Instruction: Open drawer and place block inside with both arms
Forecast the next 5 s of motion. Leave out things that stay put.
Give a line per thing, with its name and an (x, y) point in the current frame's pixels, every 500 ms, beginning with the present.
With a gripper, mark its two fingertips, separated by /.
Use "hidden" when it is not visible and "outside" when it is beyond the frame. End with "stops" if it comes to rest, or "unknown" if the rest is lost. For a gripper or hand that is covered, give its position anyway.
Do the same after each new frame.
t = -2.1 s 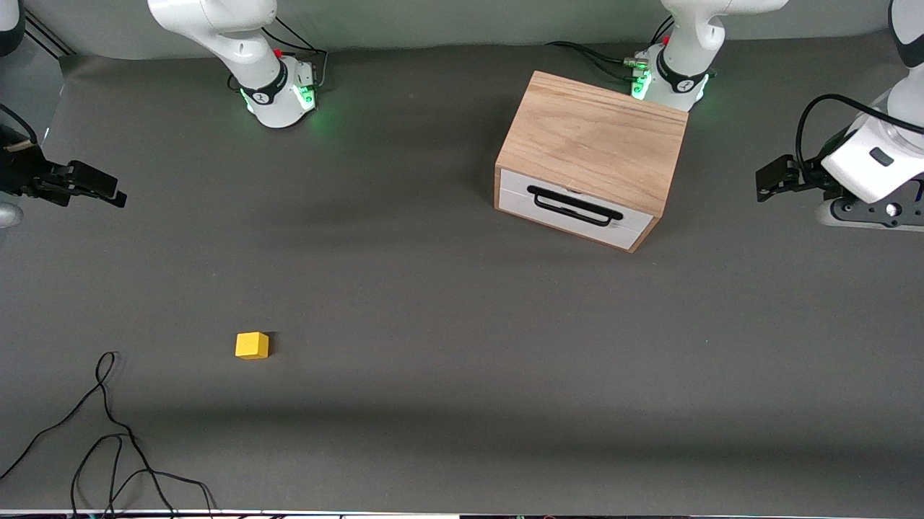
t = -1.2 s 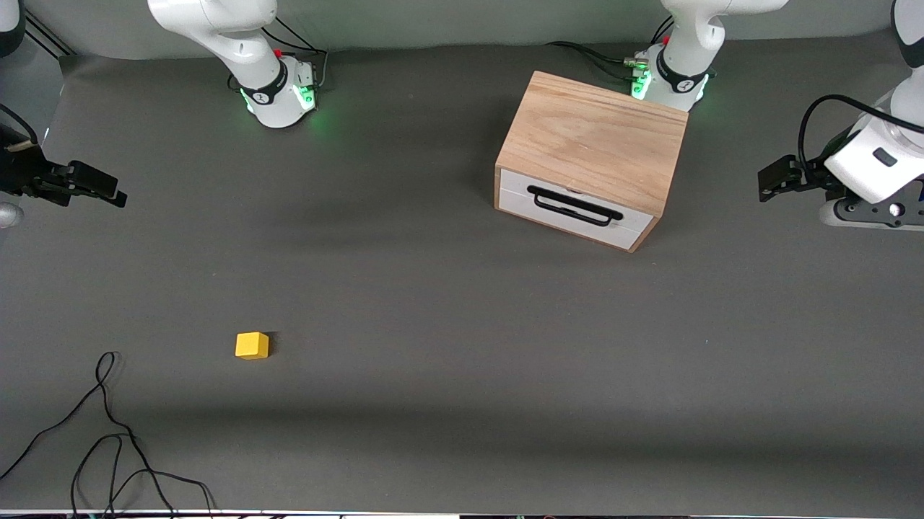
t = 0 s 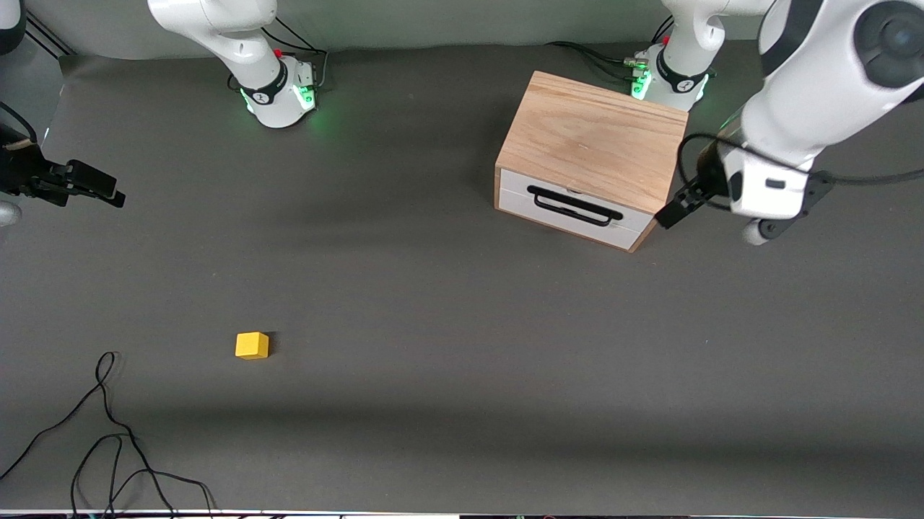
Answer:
white-fronted drawer with black handle: (577, 202) (577, 202) (577, 202) (577, 202) (577, 203) (576, 204) (573, 213) (571, 218) stops
robot's left gripper: (660, 221)/(698, 188) (588, 240)/(620, 204) (560, 240)/(588, 205) (554, 238)/(580, 204) (558, 244)/(583, 211) (556, 251)/(579, 219) (553, 270)/(575, 236) (550, 279)/(573, 245) (547, 285)/(569, 251) (546, 288)/(567, 253) (554, 282)/(577, 246)
robot's right gripper: (69, 201)/(121, 202) (70, 204)/(123, 205) (71, 206)/(123, 206) (71, 206)/(123, 206) (71, 206)/(123, 206) (70, 206)/(123, 206) (71, 208)/(124, 208) (75, 245)/(127, 245) (106, 306)/(159, 304) (142, 337)/(192, 337) (191, 359)/(234, 360)

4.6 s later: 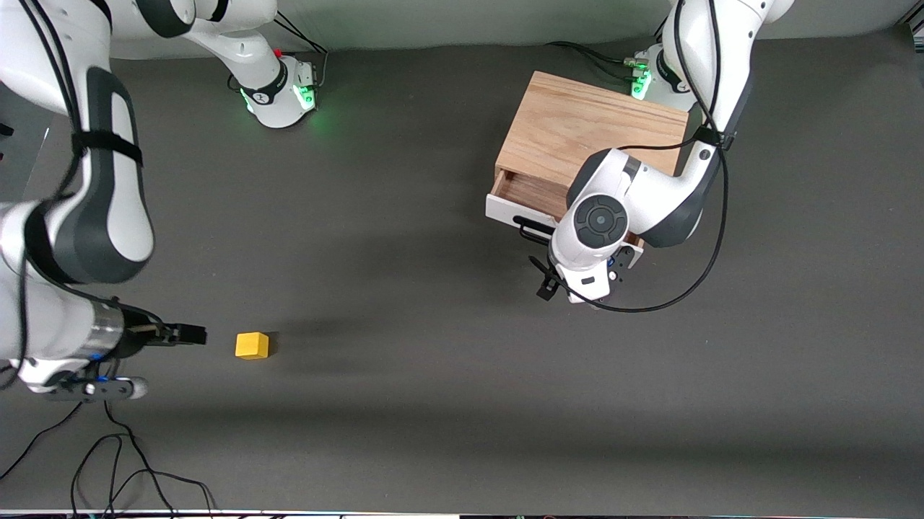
yellow block: (253, 345) (253, 345) (253, 345) (248, 343) (241, 340) (234, 337) (259, 327) (327, 299) (420, 257) (444, 244) (483, 226)
robot's left gripper: (546, 287)/(567, 252) (554, 278)/(577, 242) (565, 258)/(589, 220) (579, 241)/(607, 203) (658, 225)/(703, 191) (692, 214)/(747, 191) (811, 186)/(872, 174) (809, 196)/(867, 188) (779, 196)/(844, 188) (800, 193)/(863, 183) (790, 188)/(852, 180)
robot's right gripper: (154, 339)/(202, 339) (202, 364)/(243, 365) (222, 361)/(260, 363) (230, 352)/(267, 353) (242, 347)/(263, 348) (220, 344)/(244, 344) (246, 328)/(273, 328) (317, 302)/(343, 307) (407, 248)/(432, 257) (431, 233)/(454, 245) (487, 194)/(509, 206)

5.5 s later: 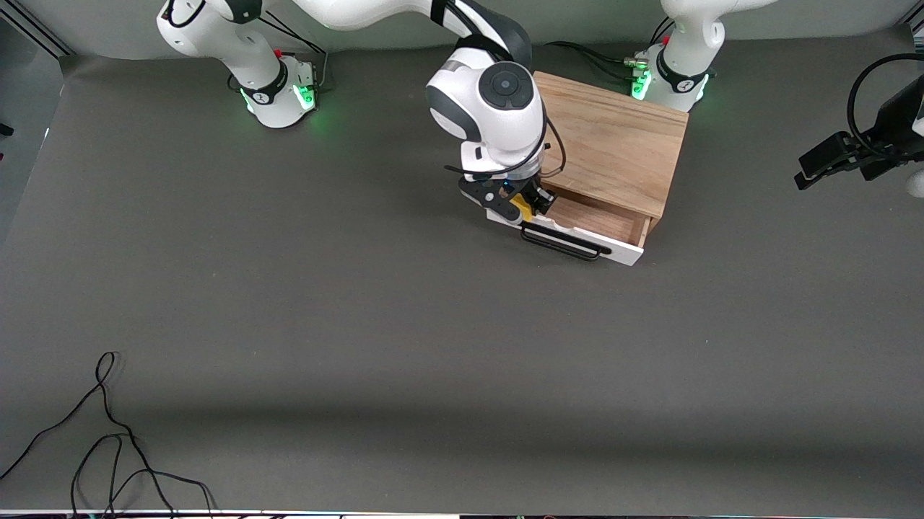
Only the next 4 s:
robot's right gripper: (514, 199)/(535, 212) (519, 194)/(540, 207) (519, 192)/(540, 204) (519, 191)/(540, 203) (518, 180)/(549, 198) (499, 183)/(535, 207) (386, 189)/(430, 214) (197, 208)/(246, 223) (56, 210)/(106, 217)

